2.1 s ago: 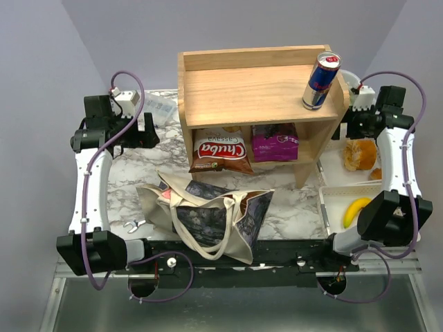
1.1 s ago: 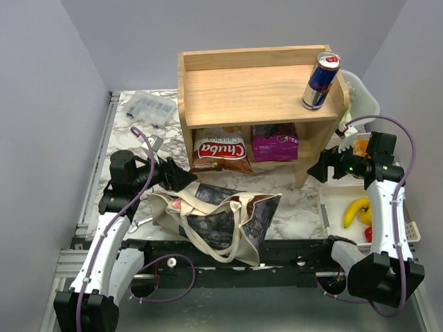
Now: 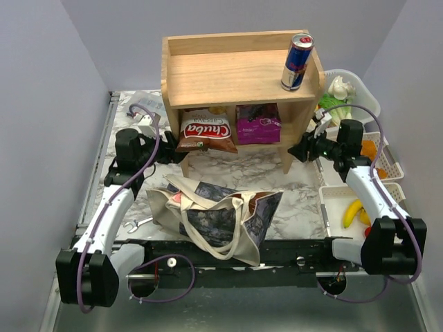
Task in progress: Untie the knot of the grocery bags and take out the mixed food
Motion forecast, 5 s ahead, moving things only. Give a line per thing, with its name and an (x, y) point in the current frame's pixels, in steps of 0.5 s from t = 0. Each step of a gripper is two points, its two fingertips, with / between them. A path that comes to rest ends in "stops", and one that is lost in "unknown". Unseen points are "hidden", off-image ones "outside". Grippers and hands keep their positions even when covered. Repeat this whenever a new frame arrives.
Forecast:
wooden shelf: (242, 95) (234, 76) (228, 60) (227, 53) stops
Red Bull can: (297, 62) (285, 38) (276, 19) (273, 13) stops
brown Chuba chips bag: (206, 129) (201, 104) (198, 84) (199, 77) stops
purple snack bag: (258, 124) (251, 100) (246, 82) (244, 75) stops
printed canvas tote bag: (215, 218) (215, 218) (215, 218) (215, 218) (215, 218) (215, 219) (216, 219) (216, 220) (217, 208) (220, 178) (222, 179)
pink plastic bag: (216, 214) (216, 214) (216, 214) (216, 214) (216, 214) (216, 214) (216, 214) (216, 214) hidden hidden (223, 174)
robot's left gripper: (175, 145)/(189, 147) (170, 121)/(180, 120) (171, 104)/(180, 104) (152, 109)/(171, 108) (149, 120)/(168, 139) (187, 174)/(186, 205) (184, 166)/(182, 201) (190, 194)/(184, 223) (195, 188)/(195, 191) (196, 158)/(200, 172) (201, 169)/(200, 200)
robot's right gripper: (288, 149)/(295, 145) (279, 128)/(285, 125) (275, 107)/(282, 105) (271, 105)/(287, 103) (281, 130)/(298, 118) (278, 185)/(283, 164) (286, 197)/(290, 171) (279, 208)/(279, 183) (265, 178)/(265, 177) (269, 157)/(269, 156) (269, 155)/(269, 155)

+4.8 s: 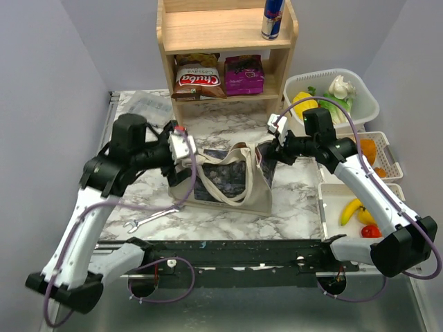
printed canvas tote bag: (222, 179) (221, 179) (221, 179) (220, 178) (220, 176) (221, 174) (221, 172) (221, 171) (220, 170) stops
robot's left gripper: (189, 142)/(198, 172) (213, 191)/(206, 206) (215, 194)/(209, 201) (216, 187)/(215, 189) (220, 187)/(220, 188) (222, 147)/(222, 148) (222, 136)/(222, 137) (220, 132)/(220, 132) (217, 127)/(218, 127) (203, 101)/(205, 102) (176, 106)/(194, 125)
robot's right gripper: (269, 155)/(269, 154) (269, 156)/(269, 155) (268, 156)/(269, 155) (268, 156)/(268, 155) (268, 155)/(268, 154) (270, 157)/(279, 137) (271, 126)/(281, 103) (262, 137)/(268, 124) (255, 132)/(255, 131) (267, 150)/(267, 149) (280, 176)/(281, 150)

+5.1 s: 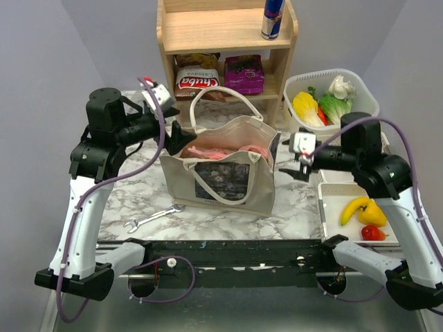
printed canvas tote bag: (220, 167) (222, 167) (223, 170) (223, 178) (222, 183) (219, 186) (218, 180) (218, 171) (217, 164) stops
pink plastic bag: (223, 168) (224, 168) (225, 171) (224, 178) (223, 182) (220, 183) (218, 176) (220, 151) (210, 129) (217, 139) (221, 147)
green and white food packet: hidden hidden hidden hidden hidden (232, 206) hidden (212, 179) (212, 179) (212, 179) hidden
robot's left gripper: (181, 111)/(197, 134) (208, 161)/(211, 179) (207, 188)/(207, 191) (204, 217)/(204, 218) (221, 170)/(219, 195) (221, 181)/(219, 206) (223, 180)/(223, 180) (212, 132)/(212, 132) (206, 118)/(206, 119) (219, 127)/(219, 128) (223, 139)/(223, 140)
robot's right gripper: (279, 168)/(282, 143) (257, 131)/(269, 111) (256, 131)/(258, 125) (261, 142)/(261, 141) (257, 141)/(257, 140) (255, 152)/(255, 151) (250, 144)/(251, 143) (240, 137)/(252, 119) (262, 94)/(287, 70) (227, 135)/(235, 104) (225, 152)/(227, 136)

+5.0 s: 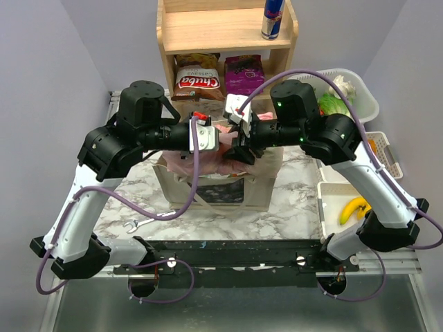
printed canvas tote bag: (217, 164) (217, 167) (217, 167) (217, 168) (217, 168) (194, 158) (127, 154) stops
pink plastic bag: (221, 147) (234, 123) (262, 94) (266, 105) (265, 104) (265, 103) (258, 123) (249, 165) (253, 183) stops
green and white food packet: hidden (212, 179) (212, 179) (212, 179) (212, 179) hidden (122, 167) stops
robot's left gripper: (223, 139)/(223, 140) (173, 84)/(194, 120) (162, 127)/(183, 143) (105, 116)/(106, 116) (160, 140)/(182, 153) (136, 129)/(136, 129) (66, 125)/(92, 128) (124, 101)/(151, 121) (202, 144)/(208, 171) (238, 178)/(236, 185) (246, 165)/(243, 177)
robot's right gripper: (224, 153)/(227, 136) (240, 135)/(240, 134) (276, 94)/(276, 93) (280, 106)/(280, 105) (277, 105)/(278, 105) (278, 102)/(279, 101) (268, 126)/(268, 125) (254, 161)/(254, 161) (253, 182)/(260, 157) (264, 193)/(271, 178) (271, 200)/(272, 197)

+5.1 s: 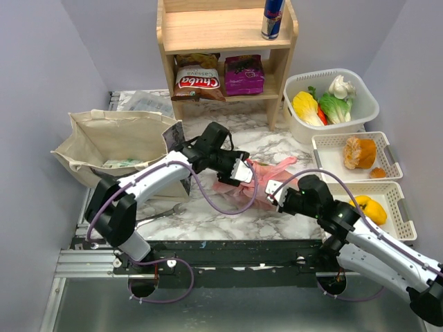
robot's left gripper: (248, 166)/(243, 181) (244, 174)/(244, 175) (222, 154)/(222, 162) (248, 162)/(245, 178) (239, 160)/(239, 161) (225, 148)/(225, 149) (227, 156)/(228, 156) (215, 141)/(218, 154) (255, 164)/(255, 167) (227, 160)/(227, 167) (202, 176)/(199, 191)
robot's right gripper: (273, 199)/(273, 197) (278, 199)/(278, 199) (289, 205)/(292, 196) (265, 187)/(272, 175) (278, 178)/(278, 178) (281, 189)/(294, 171) (277, 170)/(279, 167) (283, 152)/(283, 151) (267, 156)/(268, 155) (275, 150)/(276, 150) (277, 150)/(278, 150)

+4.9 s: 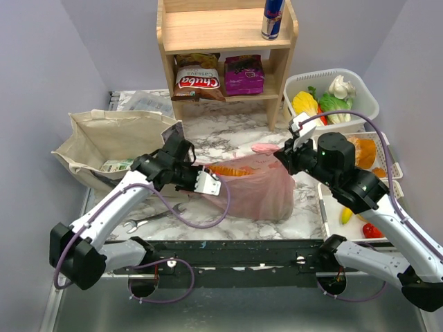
pink plastic bag: (251, 185) (239, 183) (240, 175) (241, 168) (242, 162) (243, 162) (242, 164) (240, 169) (240, 175) (242, 175) (239, 173)
long golden bread loaf: (230, 172) (251, 180) (252, 170) (252, 160) (252, 152) (251, 153) (250, 153) (251, 153) hidden hidden (228, 159)
red mixed produce: hidden (258, 192) (256, 182) (255, 172) (253, 165) (253, 165) (251, 165) hidden (246, 177) (246, 180) (243, 175)
robot's left gripper: (201, 179)/(199, 187) (238, 159)/(239, 166) (206, 151)/(209, 164) (223, 127)/(231, 149) (242, 145)/(245, 150) (232, 155)/(235, 160) (224, 153)/(227, 157) (206, 170)/(213, 181) (207, 204)/(208, 223) (227, 174)/(229, 195) (216, 151)/(219, 155)
robot's right gripper: (277, 150)/(278, 150) (269, 149)/(269, 149) (276, 120)/(277, 120) (264, 144)/(268, 141) (278, 133)/(281, 132) (273, 148)/(275, 144) (262, 147)/(265, 143) (285, 175)/(305, 159) (289, 203)/(300, 181) (268, 176)/(279, 153) (267, 170)/(274, 152)

